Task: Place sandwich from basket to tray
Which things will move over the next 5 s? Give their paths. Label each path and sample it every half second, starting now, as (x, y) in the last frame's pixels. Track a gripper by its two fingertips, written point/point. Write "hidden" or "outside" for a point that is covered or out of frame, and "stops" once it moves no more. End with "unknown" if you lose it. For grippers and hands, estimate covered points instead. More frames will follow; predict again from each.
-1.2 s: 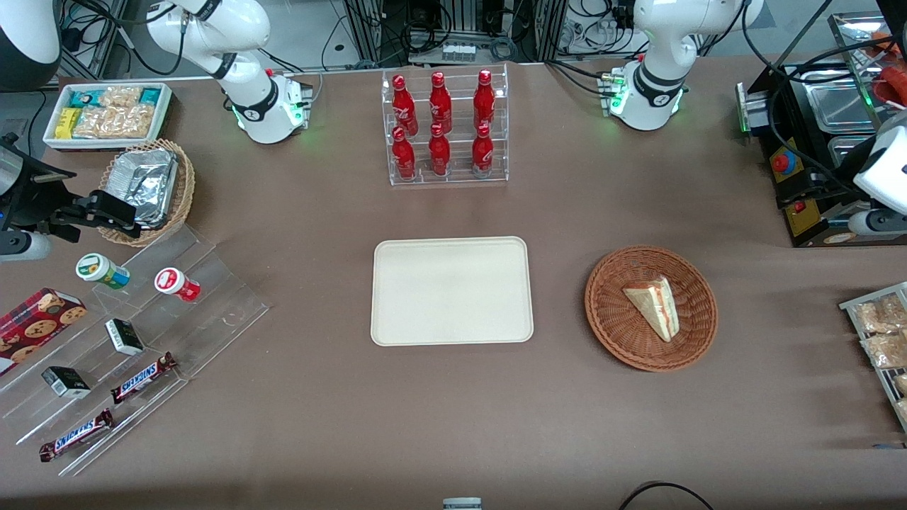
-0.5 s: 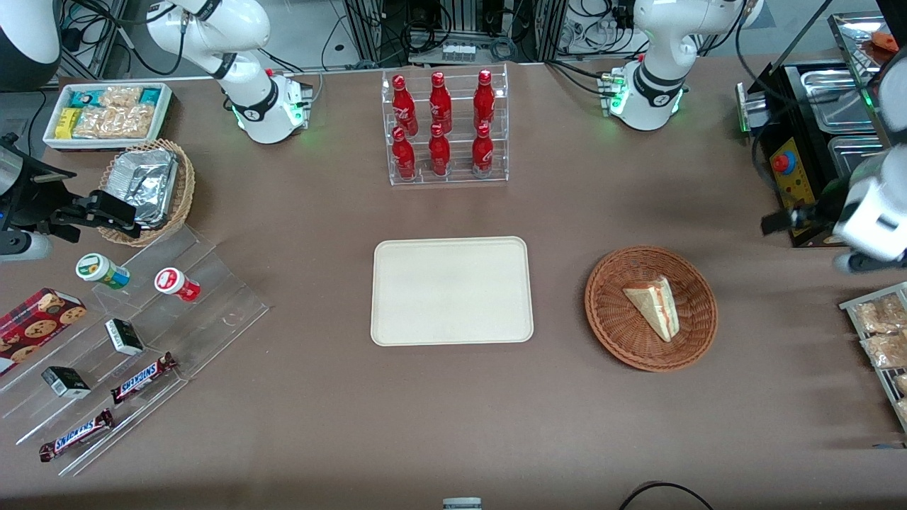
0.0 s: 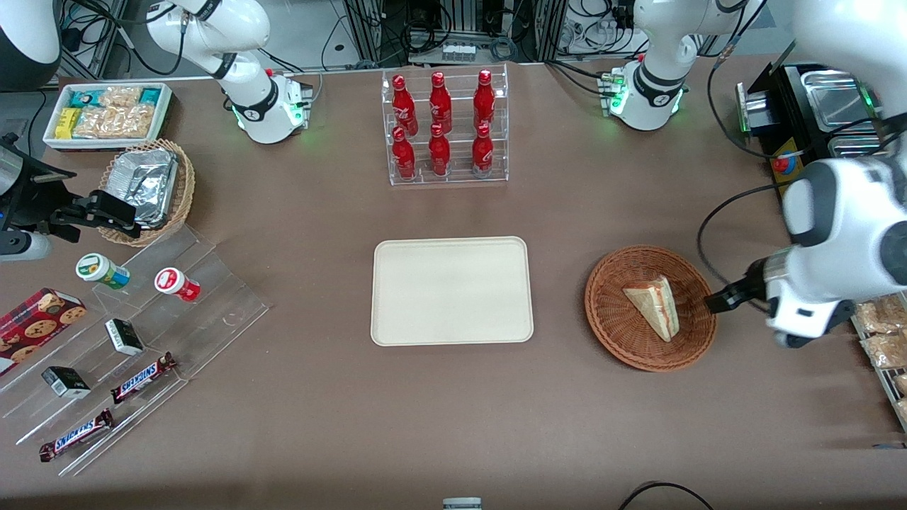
triangular sandwich: (655, 306) (655, 306) (655, 306) (655, 306) (657, 305) (648, 296) (599, 276) (536, 273) (496, 278) (484, 283) (481, 285)
gripper: (709, 301)/(747, 278) (668, 312)/(699, 287) (648, 309)/(679, 285) (642, 303)/(671, 281) (651, 302)/(664, 292) (653, 284)/(662, 277) (594, 253)/(601, 251) (525, 249)/(532, 247) (487, 254)/(494, 254) (484, 266)/(490, 266) (480, 269)/(486, 268)

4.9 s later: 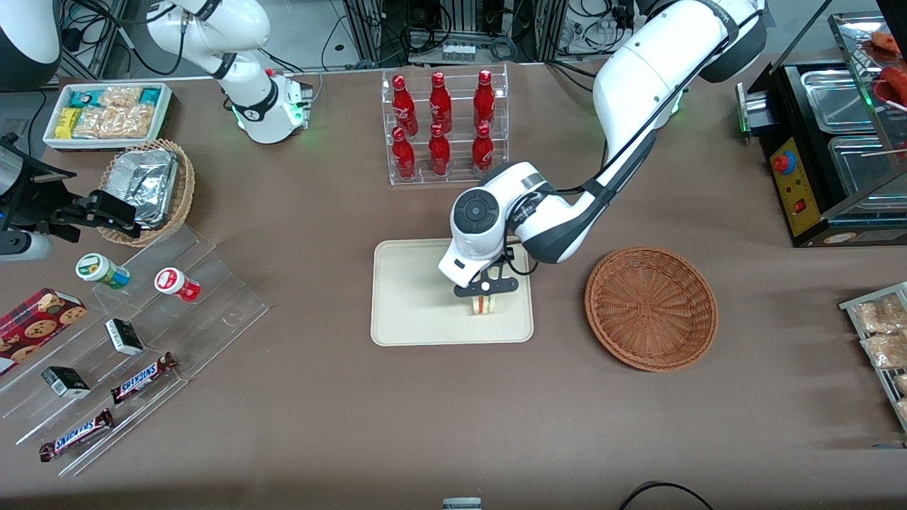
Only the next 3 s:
gripper: (480, 268)/(486, 268) (471, 269)/(477, 268) (467, 272)/(475, 271) (459, 275)/(493, 267) (526, 251)/(571, 230) (642, 221)/(695, 202) (716, 202)/(773, 194)

